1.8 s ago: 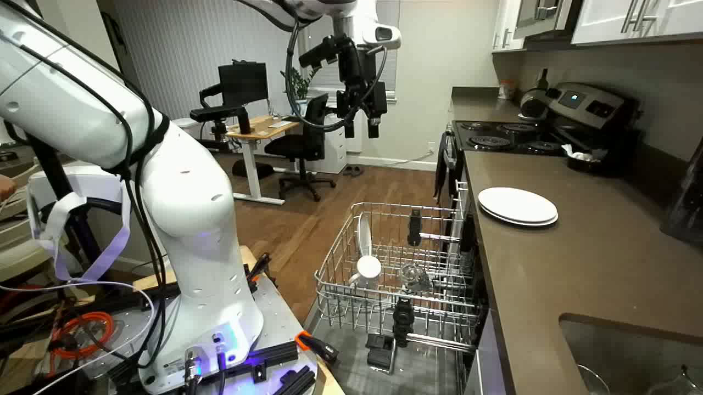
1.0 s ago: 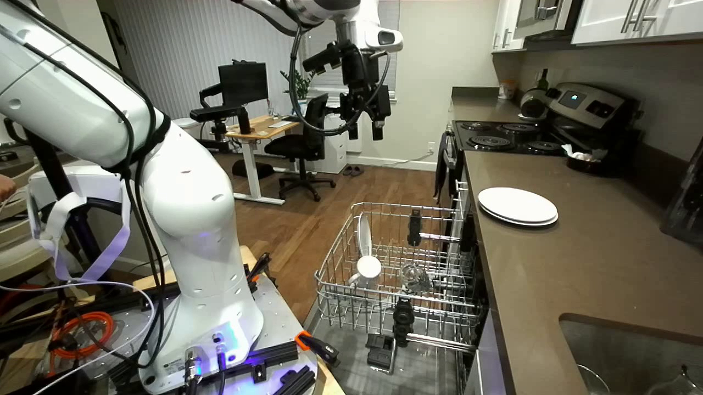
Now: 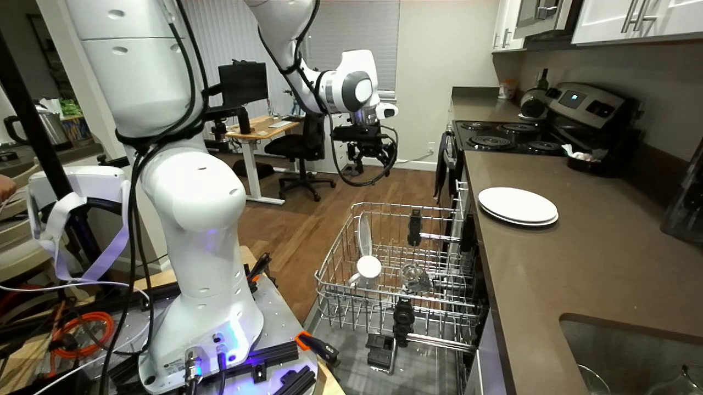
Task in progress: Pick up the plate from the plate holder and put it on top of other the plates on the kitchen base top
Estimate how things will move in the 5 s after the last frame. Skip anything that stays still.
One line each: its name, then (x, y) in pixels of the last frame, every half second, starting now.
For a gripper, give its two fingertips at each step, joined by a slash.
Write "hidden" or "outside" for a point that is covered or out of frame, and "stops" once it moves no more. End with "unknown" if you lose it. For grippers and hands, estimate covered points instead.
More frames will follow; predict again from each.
white plate: (365, 238) (365, 238) (365, 238) (365, 238) (365, 238) (365, 238) (365, 238) (366, 238) (367, 235) (367, 224) (372, 205)
gripper: (386, 176)/(362, 173) (389, 183)/(365, 181) (385, 186)/(362, 183) (375, 204)/(353, 199) (383, 214)/(361, 211) (380, 225)/(358, 220) (377, 230)/(356, 224) (370, 233)/(359, 230) (369, 228)/(365, 227) (368, 216)/(364, 215) (369, 195)/(365, 195)

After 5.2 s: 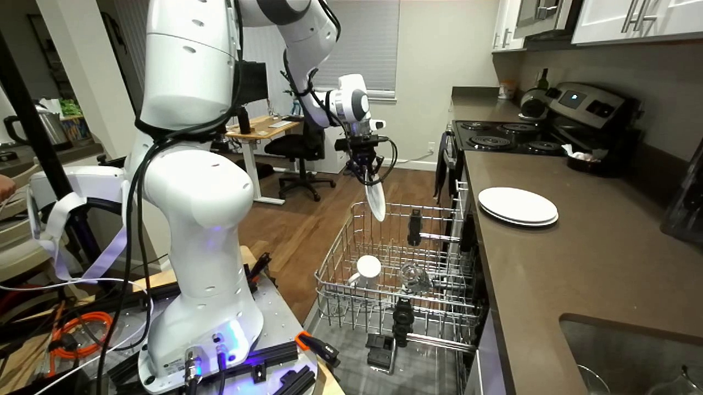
white plate: (375, 196) (392, 172) (421, 158) (454, 158) (482, 166) (505, 181) (518, 190) (523, 192) stops
gripper: (372, 184)/(368, 185) (386, 162)/(382, 164) (412, 150)/(408, 153) (444, 148)/(441, 152) (470, 159)/(467, 162) (495, 175)/(492, 179) (506, 181)/(503, 184) (509, 183)/(506, 186) (514, 184)/(511, 187) (514, 184)/(511, 188) (511, 188)/(504, 194)

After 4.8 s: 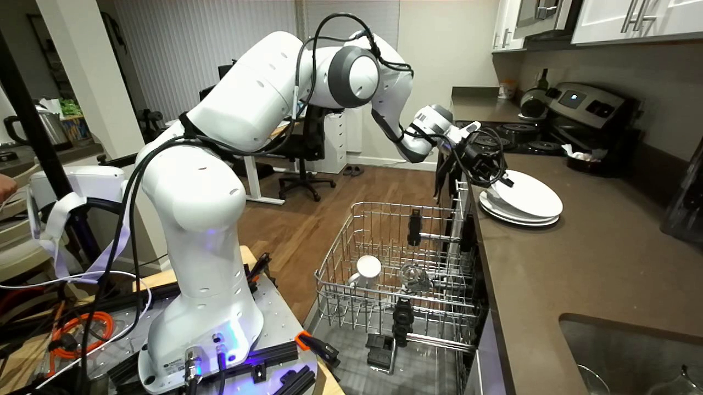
white plate: (526, 193) (524, 196) (522, 198) (520, 200) (517, 200) stops
gripper: (513, 185)/(509, 189) (510, 186)/(500, 195) (508, 184)/(497, 194) (500, 182)/(488, 191) (494, 183)/(482, 192) (490, 181)/(476, 190) (492, 184)/(477, 193) (486, 183)/(469, 190) (462, 169)/(444, 173) (409, 160)/(391, 159) (379, 167)/(360, 162)

